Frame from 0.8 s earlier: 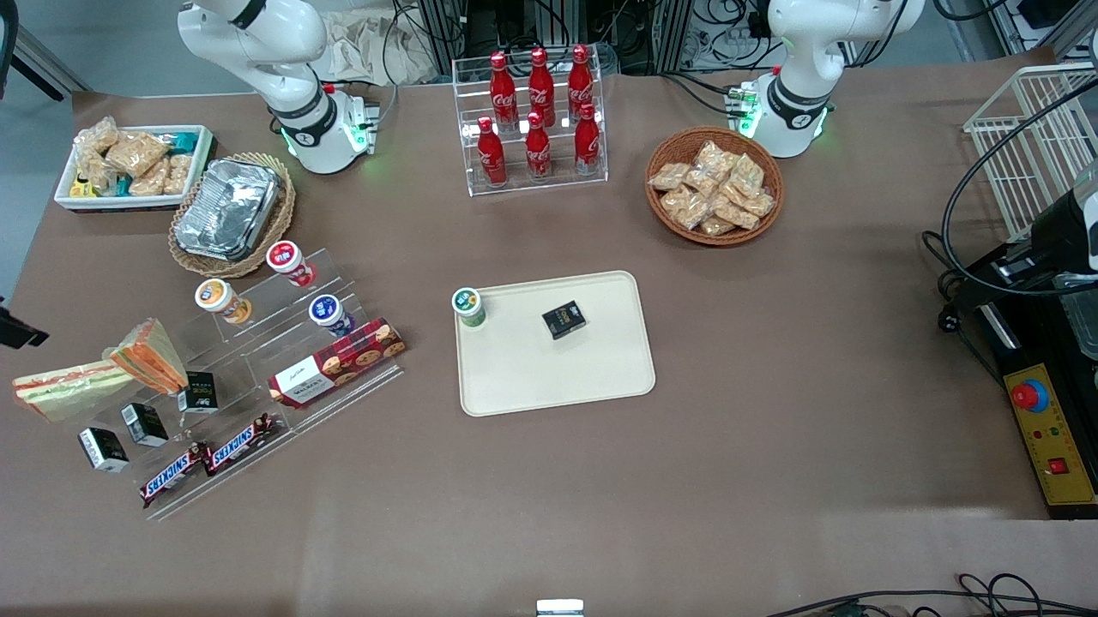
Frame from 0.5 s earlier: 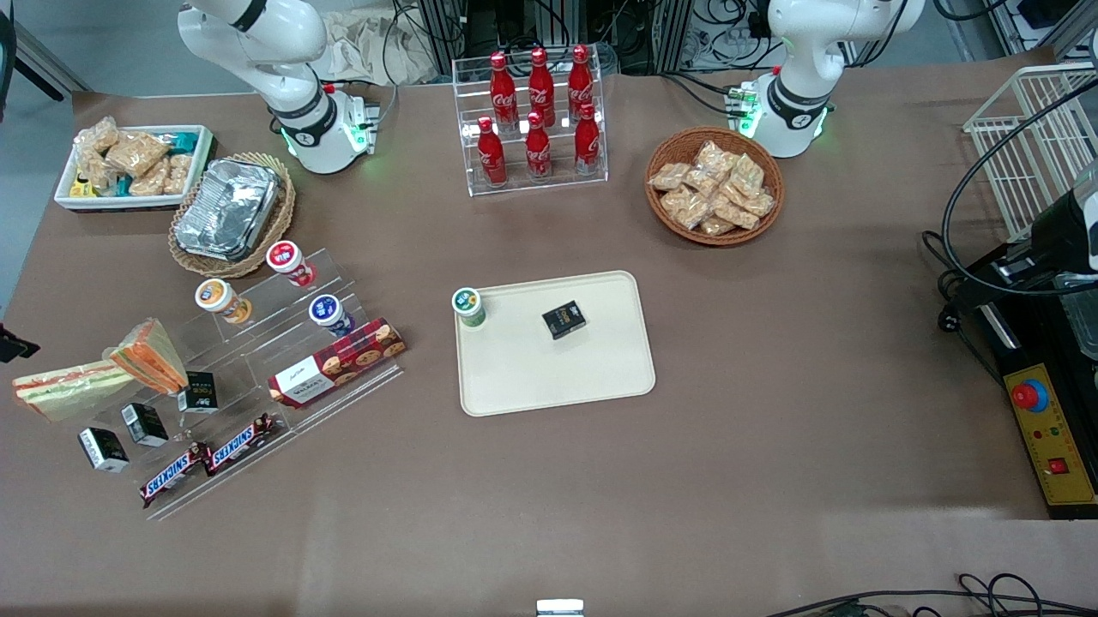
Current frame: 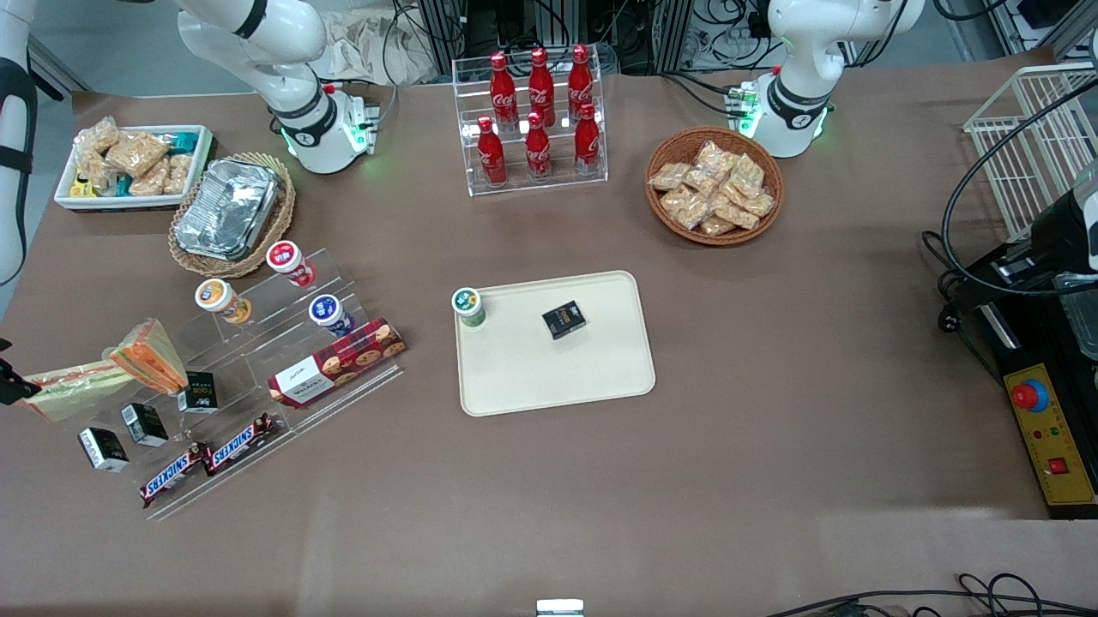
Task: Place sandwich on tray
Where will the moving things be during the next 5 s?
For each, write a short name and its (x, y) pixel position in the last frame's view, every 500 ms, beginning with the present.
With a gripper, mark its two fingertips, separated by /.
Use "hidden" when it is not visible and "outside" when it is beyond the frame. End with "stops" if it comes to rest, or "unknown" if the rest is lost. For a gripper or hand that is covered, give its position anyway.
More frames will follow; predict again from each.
wrapped triangular sandwich: (69, 389) (69, 389) (55, 388) (40, 388) (56, 376) (143, 348) (277, 358) (411, 369) (513, 380) (531, 377) (550, 363)
gripper: (5, 350)/(33, 391) (24, 354)/(50, 396) (54, 364)/(75, 405) (97, 370)/(110, 390) (39, 369)/(48, 382) (185, 332)/(197, 337) (381, 312)/(395, 312) (460, 337)/(472, 333) (486, 371)/(495, 364) (511, 383)/(515, 373) (539, 369)/(540, 359)

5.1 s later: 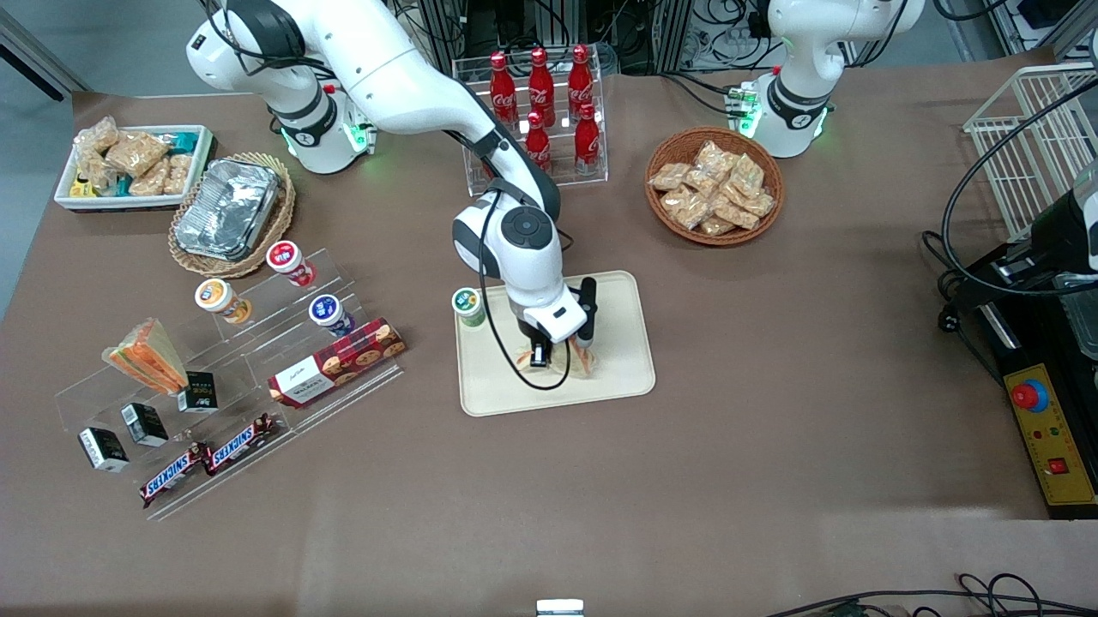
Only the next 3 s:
gripper: (545, 364)/(546, 355) (544, 372)/(544, 356) (541, 385)/(542, 346) (492, 375)/(503, 331) (326, 380)/(360, 334) (182, 372)/(233, 334) (142, 322)/(204, 309)

